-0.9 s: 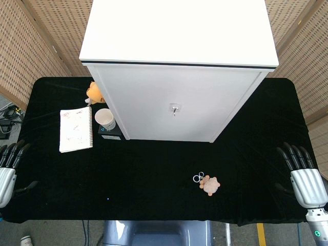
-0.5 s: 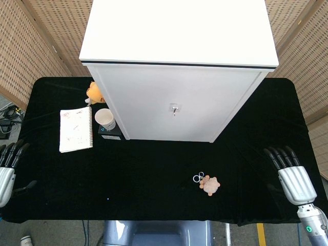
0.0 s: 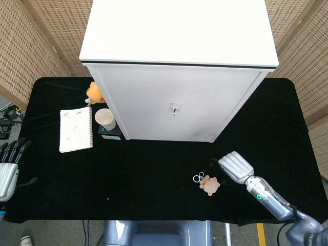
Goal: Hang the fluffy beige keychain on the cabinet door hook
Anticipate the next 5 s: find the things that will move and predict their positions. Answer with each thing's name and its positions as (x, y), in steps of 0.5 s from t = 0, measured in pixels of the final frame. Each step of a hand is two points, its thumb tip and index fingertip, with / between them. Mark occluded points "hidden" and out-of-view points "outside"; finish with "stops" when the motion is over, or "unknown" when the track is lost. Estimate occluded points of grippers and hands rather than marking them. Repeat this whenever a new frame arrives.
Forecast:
fluffy beige keychain: (209, 184) (209, 184) (209, 184) (209, 184) (209, 184) (209, 184) (209, 184) (204, 183) (191, 177) (194, 169) (195, 149)
left robot hand: (37, 179)/(31, 142) (37, 178)/(31, 141) (38, 178)/(33, 141) (38, 179)/(32, 141) (38, 179)/(32, 141) (38, 179)/(33, 142) (39, 179)/(34, 142) (39, 180)/(34, 142) (39, 180)/(34, 142) (40, 180)/(35, 143) (42, 180)/(37, 143)
right robot hand: (222, 182)/(211, 164) (201, 178)/(195, 170) (196, 179)/(192, 173) (195, 179)/(191, 174) (195, 179)/(192, 175) (196, 179)/(194, 175) (196, 178)/(193, 175) (193, 176)/(190, 171) (192, 168)/(189, 163) (196, 160)/(192, 156) (200, 139)/(196, 133)

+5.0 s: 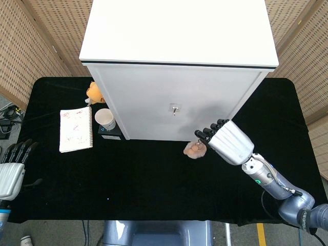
fluffy beige keychain: (195, 149) (184, 142) (177, 137) (173, 132) (170, 129) (169, 127) (169, 126) (170, 126) (171, 126) stops
right robot hand: (200, 139)/(196, 133) (186, 133)/(181, 127) (173, 128)/(168, 121) (167, 122)/(161, 116) (165, 120)/(160, 114) (165, 119)/(159, 113) (165, 119)/(159, 113) (166, 119)/(160, 113) (175, 123)/(169, 116) (207, 141)/(198, 126) (250, 161)/(233, 130)

